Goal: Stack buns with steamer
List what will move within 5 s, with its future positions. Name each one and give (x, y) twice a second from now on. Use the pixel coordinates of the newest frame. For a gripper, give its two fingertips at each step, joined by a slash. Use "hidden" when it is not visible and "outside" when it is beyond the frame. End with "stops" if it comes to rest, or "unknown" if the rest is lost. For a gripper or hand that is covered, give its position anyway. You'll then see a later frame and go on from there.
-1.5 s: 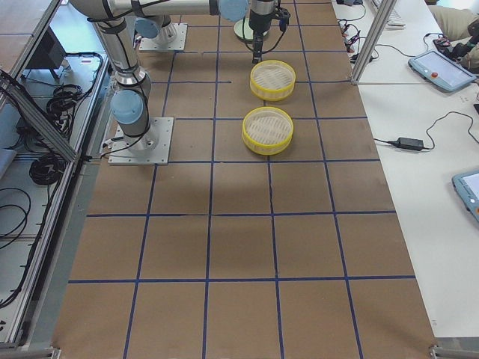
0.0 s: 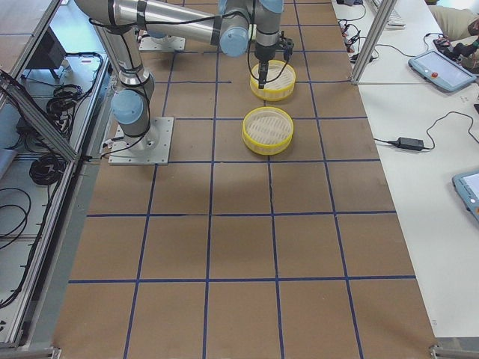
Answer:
right gripper: (261, 89)/(261, 83) (261, 90)/(261, 84) (261, 91)/(261, 85) (261, 92)/(261, 86) (263, 96)/(263, 90) (264, 100)/(264, 94) (265, 118)/(265, 112) (265, 141)/(266, 135) (266, 146)/(267, 141) (266, 148)/(267, 143) (266, 150)/(267, 146)
left gripper: outside outside outside outside outside outside (275, 46)/(275, 42) (271, 62)/(271, 57) (270, 62)/(270, 58) (271, 49)/(271, 45) (271, 37)/(271, 32)

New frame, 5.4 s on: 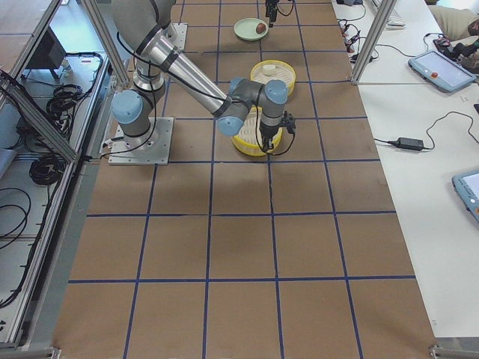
yellow steamer basket: (257, 132) (263, 116) (269, 101) (272, 89) (272, 81) (272, 75) (272, 72) stops
right gripper: (266, 151)/(266, 148) (269, 135)/(269, 132) (272, 120)/(272, 117) (273, 107)/(273, 104) (271, 96)/(271, 93) (270, 89)/(270, 86) (271, 86)/(271, 83) (271, 83)/(271, 80) stops
left gripper: (271, 27)/(271, 22) (266, 29)/(266, 24) (260, 31)/(261, 26) (259, 30)/(260, 25) (263, 25)/(263, 21) outside outside outside outside (273, 22)/(273, 19) (273, 26)/(273, 22)

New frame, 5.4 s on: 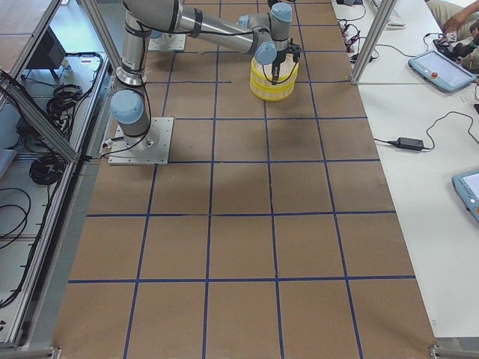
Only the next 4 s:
right gripper: (274, 85)/(274, 82) (274, 84)/(274, 80) (273, 84)/(273, 79) (272, 82)/(272, 77) (267, 78)/(267, 73) (262, 74)/(262, 68) (261, 71)/(261, 66) (260, 68)/(260, 63) (259, 65)/(259, 60)
left gripper: (272, 31)/(272, 27) (272, 43)/(272, 39) (271, 55)/(271, 50) (270, 64)/(270, 59) outside outside outside outside outside

